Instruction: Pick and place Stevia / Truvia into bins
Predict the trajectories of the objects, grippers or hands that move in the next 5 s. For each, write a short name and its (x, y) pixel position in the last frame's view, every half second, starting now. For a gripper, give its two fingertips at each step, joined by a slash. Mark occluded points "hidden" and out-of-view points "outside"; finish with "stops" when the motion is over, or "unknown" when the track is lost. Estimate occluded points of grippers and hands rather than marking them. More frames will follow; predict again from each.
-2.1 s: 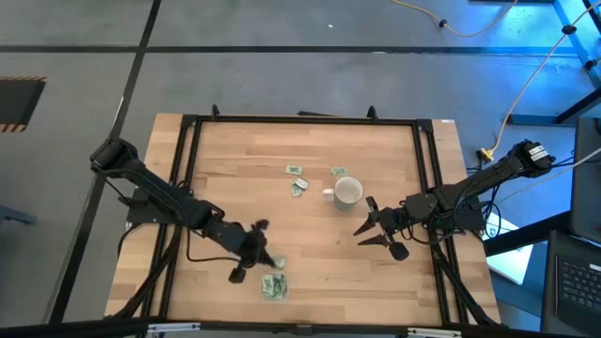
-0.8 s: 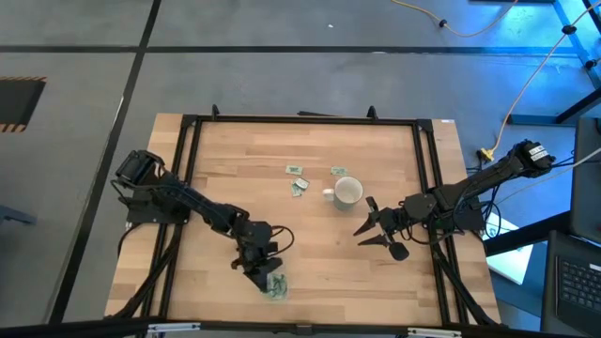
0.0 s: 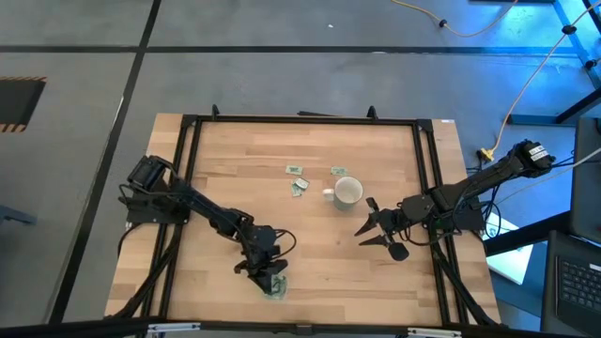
robot's left gripper: (270, 293)/(270, 293) (270, 293)/(273, 293) (278, 274)/(280, 275) (281, 229)/(279, 234) (266, 192)/(264, 197) (263, 187)/(262, 192) stops
robot's right gripper: (359, 245)/(355, 237) (359, 245)/(355, 237) (359, 245)/(355, 237) (358, 243)/(353, 234) (343, 204)/(342, 195) (332, 163)/(335, 155) (322, 151)/(327, 146) (327, 167)/(333, 162) (329, 172)/(334, 168) (331, 174)/(335, 171) (330, 172)/(331, 172)

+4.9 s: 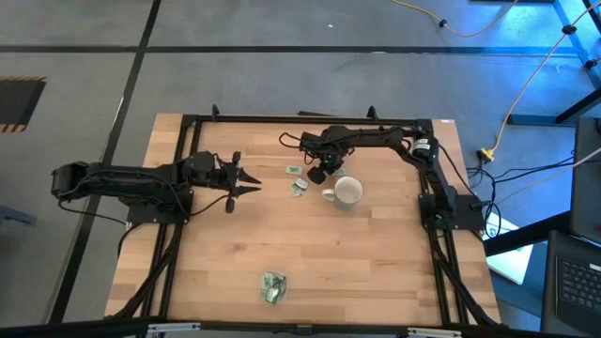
green sweetener packet: (337, 172) hidden hidden (254, 213) (254, 213) (259, 225) (263, 264) (266, 281) (270, 282) stops
robot's left gripper: (262, 184)/(261, 188) (262, 184)/(261, 188) (261, 200)/(259, 206) (259, 212)/(255, 219) (257, 215)/(257, 215) (259, 226)/(258, 227) (263, 268)/(263, 268) (267, 290)/(267, 290) (269, 285)/(269, 285) (270, 281)/(269, 281) (272, 282)/(270, 287)
robot's right gripper: (332, 172)/(332, 172) (306, 172)/(306, 172) (259, 207)/(259, 207) (253, 214)/(253, 213) (252, 213)/(252, 213) (269, 230)/(269, 228) (275, 242)/(274, 240) (302, 243)/(301, 240) (310, 248)/(309, 245) stops

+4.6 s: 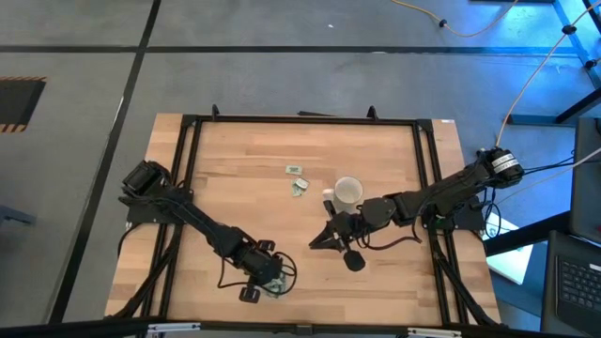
green sweetener packet: (296, 190) (296, 190) (296, 190) (296, 190) hidden hidden hidden hidden hidden (280, 254) (275, 280)
robot's left gripper: (270, 280)/(270, 281) (273, 282)/(271, 287) (276, 255)/(275, 260) (289, 217)/(288, 222) (303, 191)/(302, 196) (299, 192)/(299, 197) (297, 192)/(297, 196) (295, 197)/(295, 198) (295, 209)/(295, 209) (279, 256)/(279, 256) (273, 283)/(273, 283)
robot's right gripper: (311, 249)/(310, 246) (311, 249)/(310, 246) (315, 247)/(314, 245) (331, 226)/(330, 224) (355, 208)/(355, 206) stops

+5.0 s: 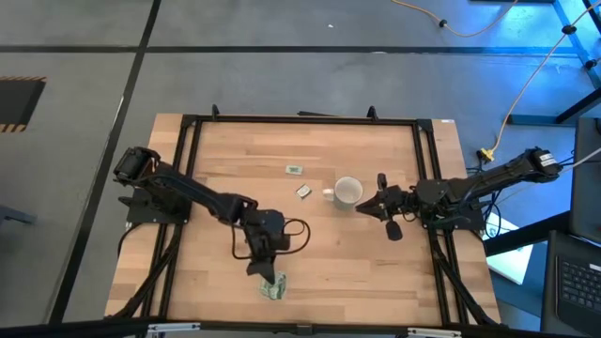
white sweetener packet: (303, 192) (303, 192) (303, 192) (303, 192) (303, 192) (304, 192) (304, 192) (304, 192) (301, 197) (290, 238) (280, 279)
robot's left gripper: (273, 283)/(273, 283) (275, 290)/(275, 290) (270, 292)/(270, 292) (270, 289)/(270, 293) (286, 262)/(285, 267) (305, 206)/(305, 212) (302, 192)/(303, 198) (303, 195)/(303, 198) (302, 196)/(302, 197) (288, 243)/(287, 244) (273, 284)/(272, 285)

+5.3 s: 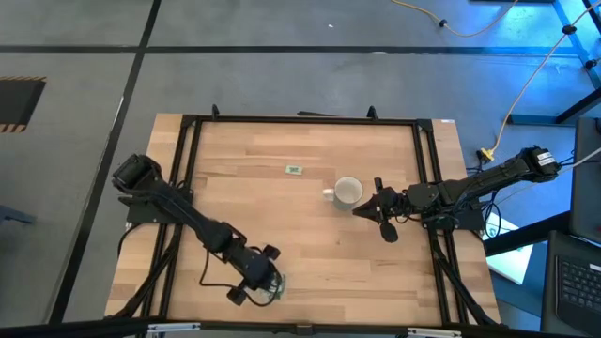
green sweetener packet: (294, 170) (294, 170) hidden hidden hidden (294, 170) (294, 170) hidden hidden (276, 264) (273, 280)
robot's left gripper: (269, 290)/(269, 290) (270, 283)/(268, 286) (275, 258)/(273, 264) (293, 198)/(293, 203) (296, 170)/(297, 176) (294, 170)/(295, 176) (294, 173)/(295, 174) (295, 179)/(295, 179) (294, 207)/(294, 207) (279, 263)/(279, 264) (272, 278)/(272, 278)

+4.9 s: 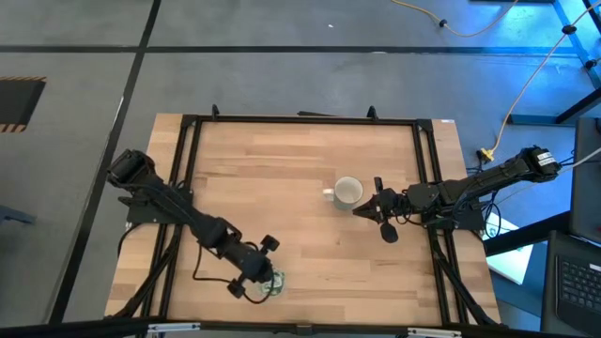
robot's left gripper: (272, 277)/(272, 278) (272, 279)/(272, 280) (271, 284)/(268, 288) (275, 279)/(273, 283) (272, 281)/(270, 283) (272, 254)/(270, 257) (265, 193)/(265, 195) (249, 164)/(249, 166) (239, 156)/(240, 158) (235, 156)/(235, 158) (233, 156)/(234, 157)
robot's right gripper: (353, 214)/(352, 211) (353, 214)/(352, 211) (353, 214)/(352, 211) (353, 214)/(352, 211) (353, 214)/(352, 212) (355, 208)/(354, 206) (374, 180)/(374, 178) (390, 171)/(391, 169) (381, 176)/(381, 174) stops

